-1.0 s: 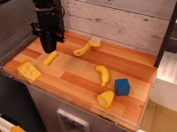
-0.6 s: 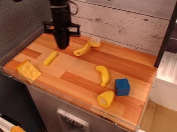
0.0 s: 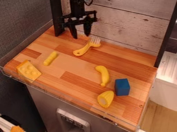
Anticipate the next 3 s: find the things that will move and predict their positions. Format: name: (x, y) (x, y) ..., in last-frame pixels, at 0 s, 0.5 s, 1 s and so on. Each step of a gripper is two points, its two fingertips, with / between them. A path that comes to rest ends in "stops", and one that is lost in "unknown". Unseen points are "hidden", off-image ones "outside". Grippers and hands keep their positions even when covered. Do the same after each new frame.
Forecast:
black robot gripper: (76, 38)/(88, 36) (85, 42)/(102, 40) (92, 49)/(111, 49) (92, 56)/(110, 54) (94, 57)/(107, 55) (99, 56)/(102, 56) (100, 56)/(102, 55)

